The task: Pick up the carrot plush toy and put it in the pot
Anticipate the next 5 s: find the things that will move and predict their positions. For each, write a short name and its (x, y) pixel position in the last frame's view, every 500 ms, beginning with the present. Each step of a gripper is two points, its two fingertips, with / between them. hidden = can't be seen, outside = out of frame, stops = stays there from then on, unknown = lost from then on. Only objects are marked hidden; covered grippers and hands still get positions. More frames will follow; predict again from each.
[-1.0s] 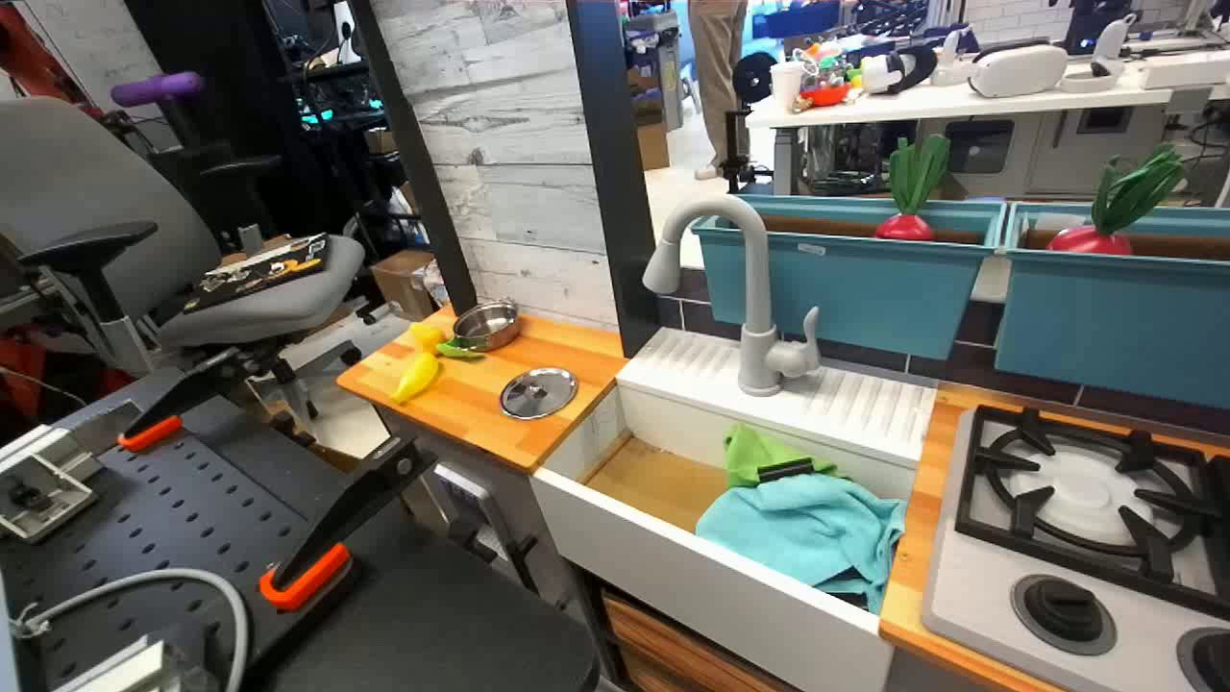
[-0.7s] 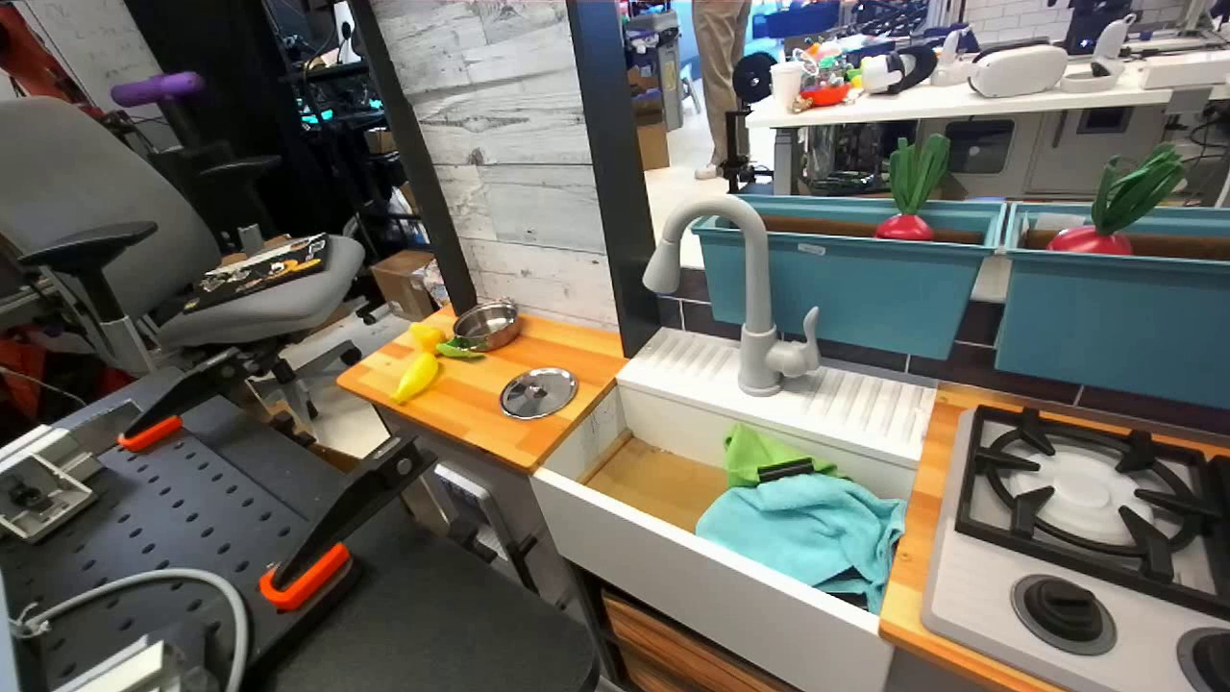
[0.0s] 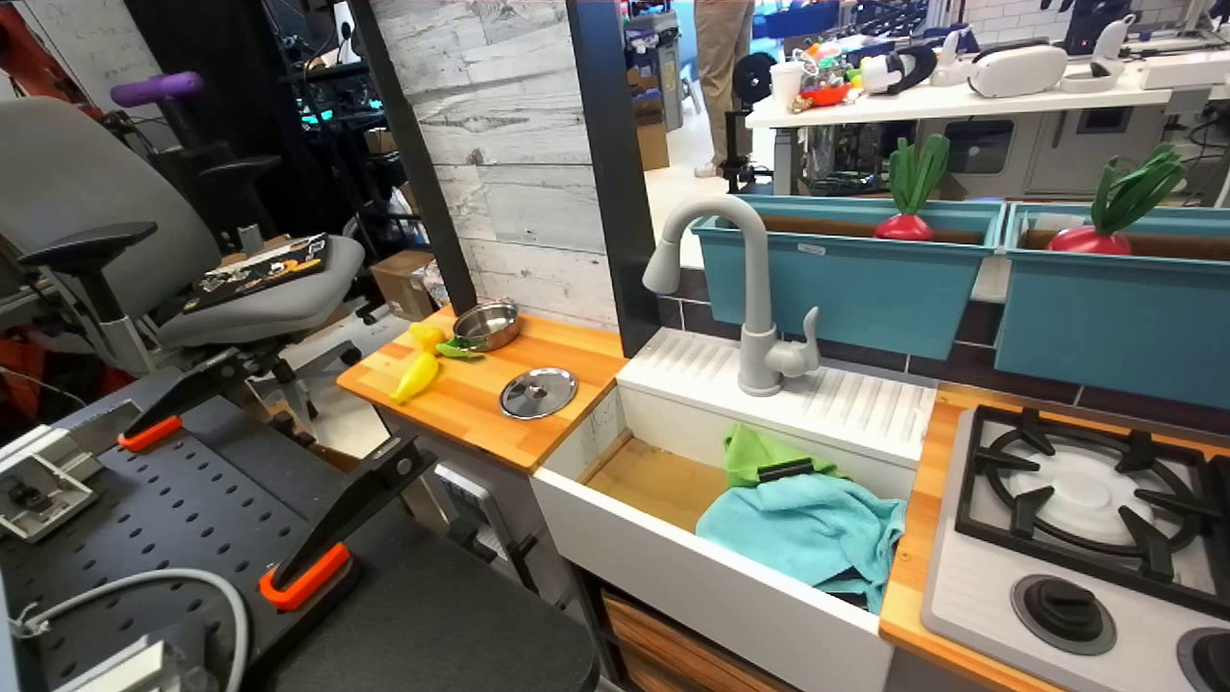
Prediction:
carrot plush toy: (436, 342) (436, 342) (436, 342) (436, 342) (436, 342) (436, 342) (436, 342) (429, 339) (422, 327) (419, 293) (459, 279)
gripper: outside (215, 94)/(175, 99) (324, 198)/(297, 180) (375, 251)/(359, 226) (397, 304)/(386, 278) (420, 332)/(411, 304) (434, 343)/(424, 317) (431, 339)/(427, 329) (415, 331)/(413, 328) (415, 293)/(413, 290) (460, 277)/(458, 275)

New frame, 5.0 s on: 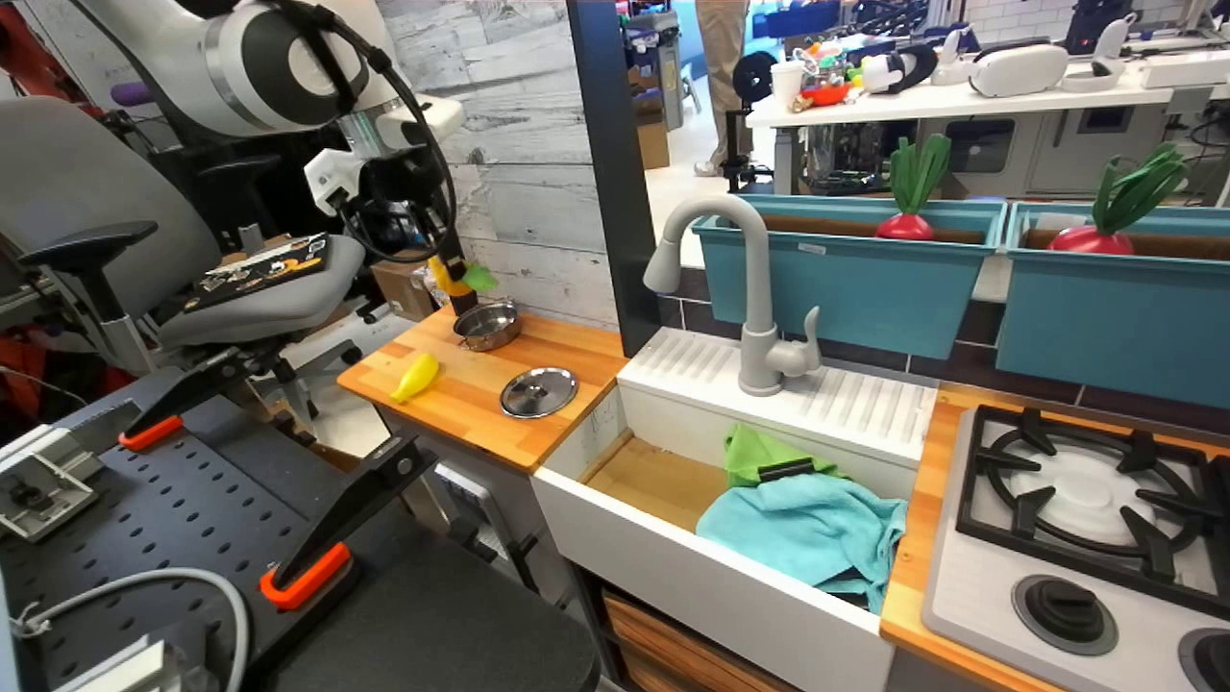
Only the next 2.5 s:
carrot plush toy: (459, 279) (481, 293) (487, 305) (490, 314) (495, 323) (496, 325)
gripper: (460, 277)/(458, 275) (480, 293)/(478, 290) (486, 305)/(484, 302) (489, 308)/(486, 305) (493, 310)/(480, 294) (475, 296)/(456, 275)

